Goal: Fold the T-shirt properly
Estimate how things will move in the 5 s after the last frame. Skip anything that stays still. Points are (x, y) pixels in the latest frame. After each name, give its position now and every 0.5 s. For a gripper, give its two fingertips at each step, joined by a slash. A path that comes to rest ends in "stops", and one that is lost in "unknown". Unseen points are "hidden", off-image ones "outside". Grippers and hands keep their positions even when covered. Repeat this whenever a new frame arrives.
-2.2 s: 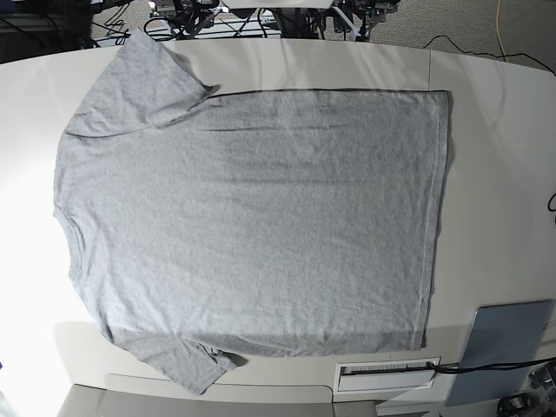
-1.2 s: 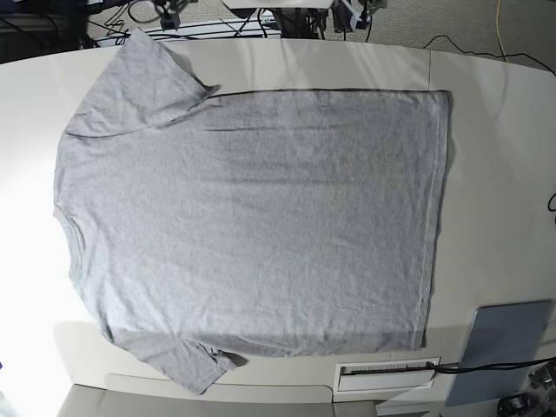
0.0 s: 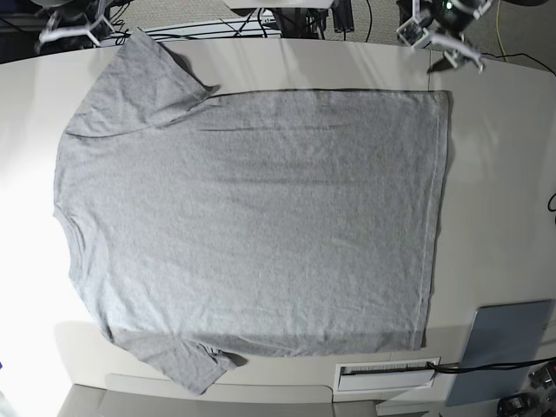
grey T-shirt: (245, 219) (244, 219) (242, 222) (242, 222) (242, 222) (242, 222) (243, 223) (243, 223) (246, 210) (254, 176) (255, 182)
robot's left gripper: (427, 73)/(403, 45) (427, 115)/(407, 87) (432, 146)/(412, 119) (414, 121)/(413, 120) (414, 120)/(413, 118) (414, 120)/(413, 118) (414, 120)/(413, 118) (414, 120)/(413, 118) (417, 101)/(416, 100) (437, 61)/(435, 59) (441, 60)/(440, 59)
robot's right gripper: (101, 18)/(87, 31) (84, 62)/(70, 75) (86, 73)/(72, 86) (98, 74)/(88, 90) (98, 75)/(91, 93) (84, 73)/(79, 90) (107, 82)/(104, 99) (115, 99)/(113, 112) (104, 92)/(104, 94) (94, 54)/(94, 55) (83, 70)/(82, 71)

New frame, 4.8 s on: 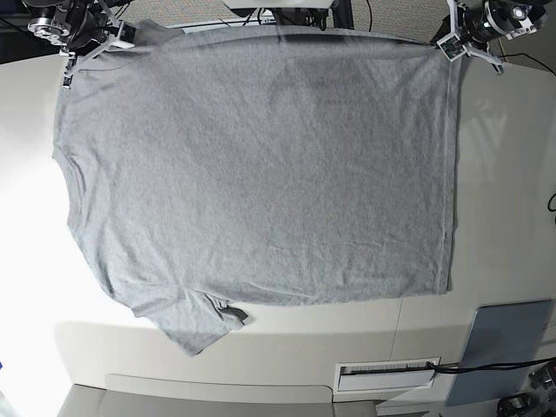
grey T-shirt: (254, 170) (258, 200) (258, 203) (260, 208) (260, 211) (260, 212) (259, 211) (259, 211) (258, 208) (254, 190) (253, 150)
robot's left gripper: (436, 49)/(435, 48) (450, 98)/(448, 97) (456, 136)/(455, 135) (441, 154)/(439, 153) (445, 174)/(444, 173) (445, 188)/(444, 187) (456, 193)/(434, 176) (442, 170)/(442, 170) (427, 163)/(426, 163) (424, 128)/(424, 128) (432, 81)/(431, 81)
robot's right gripper: (92, 42)/(92, 44) (84, 116)/(83, 118) (97, 151)/(96, 153) (98, 180)/(97, 182) (99, 181)/(98, 183) (99, 181)/(98, 183) (106, 172)/(94, 193) (94, 173)/(94, 173) (99, 144)/(99, 145) (94, 112)/(93, 113) (88, 75)/(88, 76)

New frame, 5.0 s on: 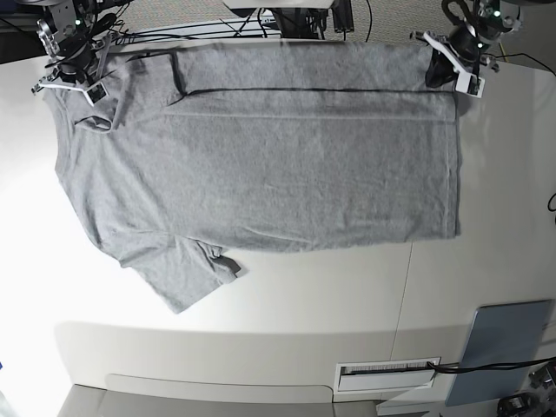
robot's left gripper: (432, 81)/(431, 81) (436, 85)/(436, 85) (464, 169)/(438, 160) (470, 218)/(447, 218) (464, 224)/(443, 228) (440, 224)/(437, 225) (442, 222)/(440, 222) (442, 222)/(440, 222) (442, 222)/(440, 222) (442, 222)/(440, 222) (441, 236)/(440, 236)
robot's right gripper: (88, 75)/(88, 76) (81, 94)/(81, 94) (85, 156)/(84, 157) (103, 203)/(77, 210) (106, 227)/(81, 233) (102, 232)/(76, 238) (114, 257)/(92, 265) (151, 255)/(130, 263) (145, 254)/(123, 262) (140, 246)/(134, 248) (125, 263)/(124, 263)

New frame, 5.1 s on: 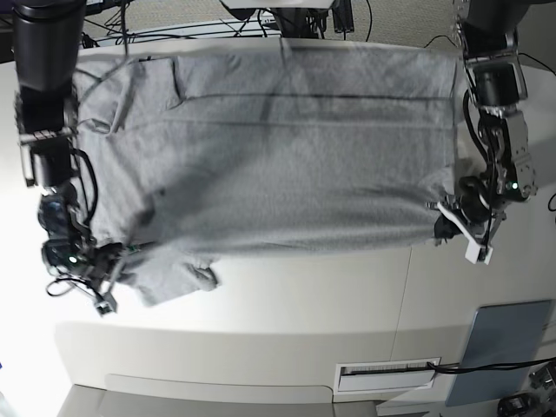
grey T-shirt: (251, 157) (251, 140) (252, 116) (247, 111) (248, 109) (252, 109) (254, 108) (261, 107) (271, 109) (258, 108) (235, 108)
robot's left gripper: (442, 238)/(440, 238) (443, 207)/(442, 207) (457, 153)/(455, 153) (457, 127)/(456, 126) (457, 124)/(455, 124) (469, 127)/(448, 124) (468, 118)/(449, 118) (452, 113)/(449, 113) (481, 134)/(477, 134) (367, 119)/(363, 117) (280, 112)/(276, 110)
robot's right gripper: (118, 266)/(117, 267) (92, 227)/(90, 228) (77, 170)/(75, 170) (83, 122)/(81, 123) (79, 108)/(77, 109) (95, 97)/(75, 111) (96, 105)/(76, 118) (97, 112)/(76, 125) (95, 135)/(73, 147) stops

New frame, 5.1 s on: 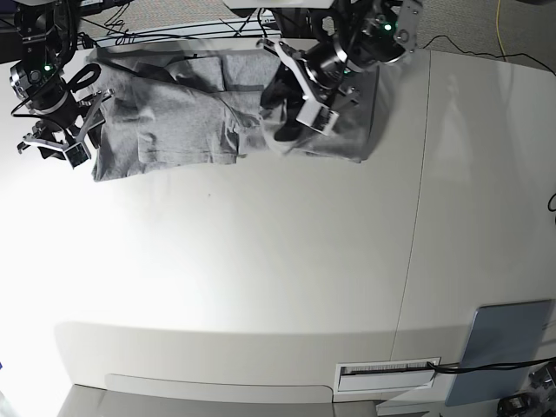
grey T-shirt: (228, 109) (227, 109) (226, 109) (225, 109) (225, 109) (226, 109) (229, 109) (212, 109) (202, 111) (240, 117) (265, 111)
robot's left gripper: (269, 109)/(264, 107) (256, 127)/(232, 111) (273, 126)/(246, 107) (281, 122)/(256, 101) (281, 122)/(256, 101) (281, 122)/(256, 101) (281, 122)/(256, 101) (289, 123)/(265, 102) (305, 132)/(279, 112) (322, 129)/(297, 109) (371, 127)/(345, 109)
robot's right gripper: (96, 138)/(75, 151) (97, 141)/(75, 153) (82, 134)/(59, 143) (80, 98)/(61, 99) (103, 110)/(87, 109) (130, 118)/(114, 118) (138, 114)/(126, 115) (104, 110)/(102, 110) (143, 132)/(140, 133) (272, 124)/(269, 126) (313, 116)/(309, 118)

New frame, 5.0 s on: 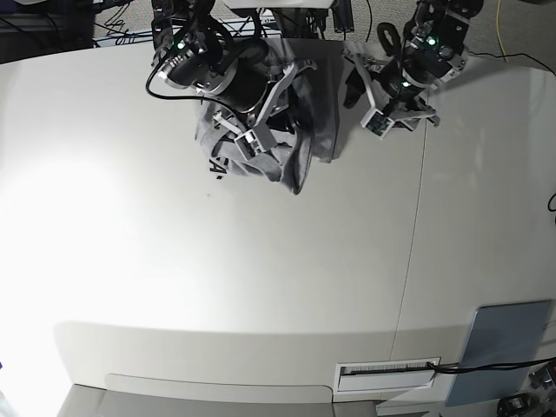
grey T-shirt: (265, 111) (287, 108) (308, 107) (314, 107) (314, 107) (288, 110) (253, 115) (251, 118) stops
robot's left gripper: (371, 127)/(345, 109) (412, 154)/(385, 141) (429, 138)/(404, 125) (405, 131)/(381, 115) (425, 118)/(424, 118) (376, 112)/(375, 112) (312, 143)/(312, 143) (352, 162)/(344, 157) (373, 143)/(365, 139) stops
robot's right gripper: (313, 116)/(309, 118) (331, 113)/(328, 115) (375, 88)/(357, 112) (315, 136)/(298, 147) (178, 164)/(176, 165) (172, 157)/(170, 158) (172, 157)/(170, 158) (250, 121)/(248, 123) (262, 76)/(251, 95) (245, 94)/(244, 95) (296, 92)/(295, 92)

